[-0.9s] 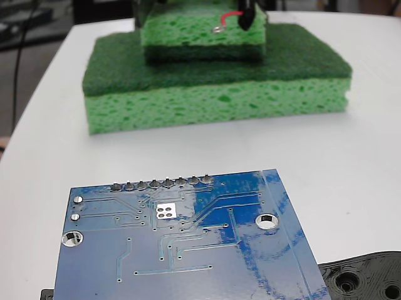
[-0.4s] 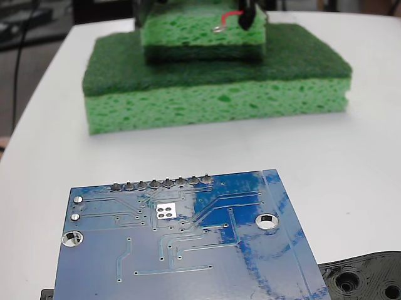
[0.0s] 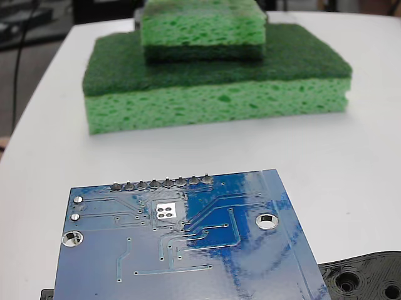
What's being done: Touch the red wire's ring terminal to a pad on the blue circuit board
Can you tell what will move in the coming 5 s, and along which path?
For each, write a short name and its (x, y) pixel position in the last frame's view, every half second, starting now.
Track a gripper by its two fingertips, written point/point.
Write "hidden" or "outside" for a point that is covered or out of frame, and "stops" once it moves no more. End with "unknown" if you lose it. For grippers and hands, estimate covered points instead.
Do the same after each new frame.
red wire with ring terminal: hidden hidden (161, 64) (161, 108) (162, 144) (163, 157) (165, 169) (163, 168) hidden (133, 6) hidden
black robot gripper: outside outside (30, 67)/(184, 52) (21, 109)/(182, 84) (17, 143)/(181, 112) (21, 154)/(182, 123) (25, 165)/(183, 133) (22, 162)/(181, 131) outside (80, 15)/(184, 11) outside

